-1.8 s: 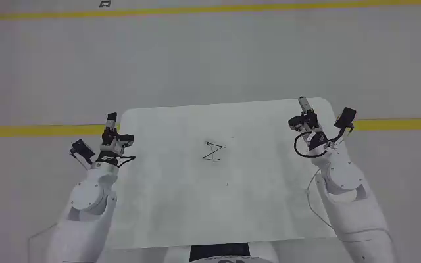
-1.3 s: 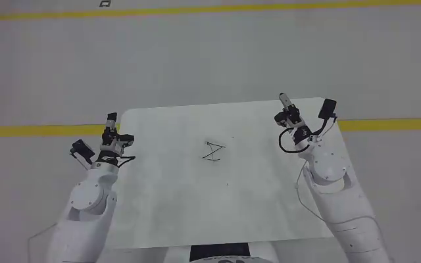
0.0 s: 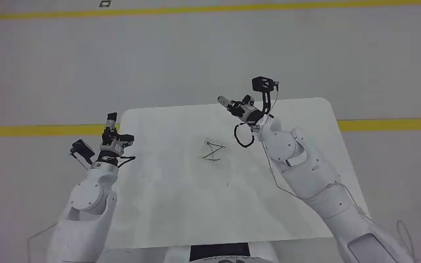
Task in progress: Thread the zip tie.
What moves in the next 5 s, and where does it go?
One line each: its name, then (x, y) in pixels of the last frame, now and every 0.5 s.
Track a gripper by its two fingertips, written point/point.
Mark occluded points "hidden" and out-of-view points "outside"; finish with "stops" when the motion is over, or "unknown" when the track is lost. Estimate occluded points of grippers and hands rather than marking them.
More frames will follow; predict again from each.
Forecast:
right gripper: (219, 99)/(246, 98) (191, 131)/(215, 116) (187, 147)/(208, 129) (189, 155)/(208, 138) (194, 159)/(209, 143) (196, 161)/(209, 145) (196, 161)/(209, 147) (196, 159)/(209, 145) (196, 157)/(208, 144) (202, 155)/(206, 149) (203, 156)/(207, 151)

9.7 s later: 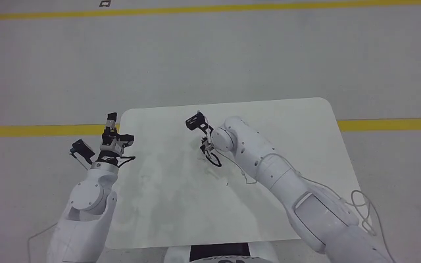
black zip tie: (207, 149) (207, 149) (207, 150) (207, 150) (208, 146) (207, 140) (205, 138) (202, 123) (201, 119) (199, 116) (196, 117)
left gripper: (112, 114)/(132, 139) (112, 114)/(132, 139) (112, 114)/(132, 139) (112, 114)/(132, 139) (112, 114)/(132, 139) (112, 114)/(132, 139) (112, 114)/(132, 139) (112, 114)/(132, 139) (112, 114)/(132, 139) (112, 114)/(132, 139) (125, 119)/(148, 139)
right gripper: (201, 149)/(206, 144) (203, 150)/(207, 148) (204, 152)/(207, 151) (205, 152)/(207, 151) (205, 149)/(208, 147) (206, 141)/(208, 142) (205, 137)/(206, 139) (202, 123)/(203, 126) (200, 119)/(201, 122) (198, 117)/(199, 120) (196, 117)/(196, 121)

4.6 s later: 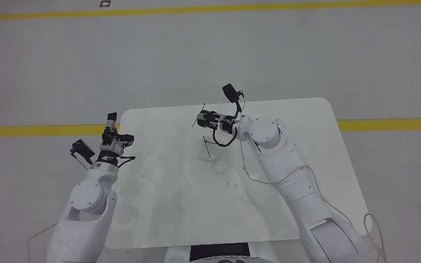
black zip tie: (199, 116) (196, 117) (193, 118) (189, 119) (190, 120) (189, 122) (189, 123) (189, 126) (186, 126) (179, 125) (173, 123)
left gripper: (112, 114)/(132, 139) (128, 120)/(152, 140) (144, 125)/(172, 140) (158, 128)/(186, 143) (161, 126)/(188, 141) (170, 128)/(184, 135) (178, 132)/(184, 136) (180, 133)/(185, 137) (179, 133)/(182, 136) (173, 131)/(175, 134) (168, 129)/(170, 132)
right gripper: (198, 116)/(198, 120) (195, 118)/(195, 121) (193, 119)/(193, 122) (188, 120)/(188, 124) (189, 122)/(189, 125) (189, 124)/(189, 127) (189, 125)/(189, 128) (188, 128)/(188, 130) (187, 126)/(190, 133) (189, 120)/(198, 136) (195, 116)/(204, 137)

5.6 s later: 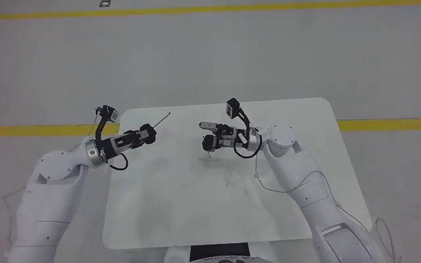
black zip tie: (159, 123) (163, 136) (167, 144) (170, 146) (173, 148) (174, 148) (174, 148) (174, 148) (174, 148) (175, 147) (178, 144)
left gripper: (152, 129)/(155, 133) (154, 141)/(156, 145) (158, 147)/(160, 152) (160, 150)/(162, 154) (162, 152)/(164, 156) stops
right gripper: (200, 124)/(204, 143) (202, 121)/(202, 141) (200, 121)/(197, 142) (197, 123)/(195, 142) (193, 125)/(192, 142) (185, 132)/(188, 143) (185, 139)/(187, 146) (184, 140)/(186, 146) (185, 141)/(186, 145) (187, 141)/(188, 144) (189, 137)/(190, 140)

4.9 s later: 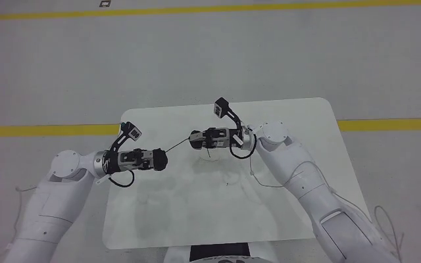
black zip tie: (178, 144) (176, 143) (173, 141) (171, 140) (169, 142) (168, 144) (168, 146) (166, 148) (165, 149) (162, 149) (161, 150)
left gripper: (160, 151)/(166, 158) (159, 146)/(168, 155) (157, 140)/(169, 151) (155, 134)/(171, 148) (162, 136)/(174, 147) (169, 139)/(175, 146) (172, 141)/(175, 147) (171, 143)/(174, 147) (170, 143)/(173, 148) (166, 143)/(170, 149) (165, 143)/(169, 149)
right gripper: (189, 137)/(190, 140) (187, 137)/(187, 140) (184, 137)/(185, 140) (182, 136)/(182, 139) (179, 138)/(180, 141) (179, 139)/(180, 143) (180, 141)/(181, 145) (178, 145)/(179, 148) (176, 145)/(178, 150) (188, 133)/(190, 145) (196, 130)/(197, 146)

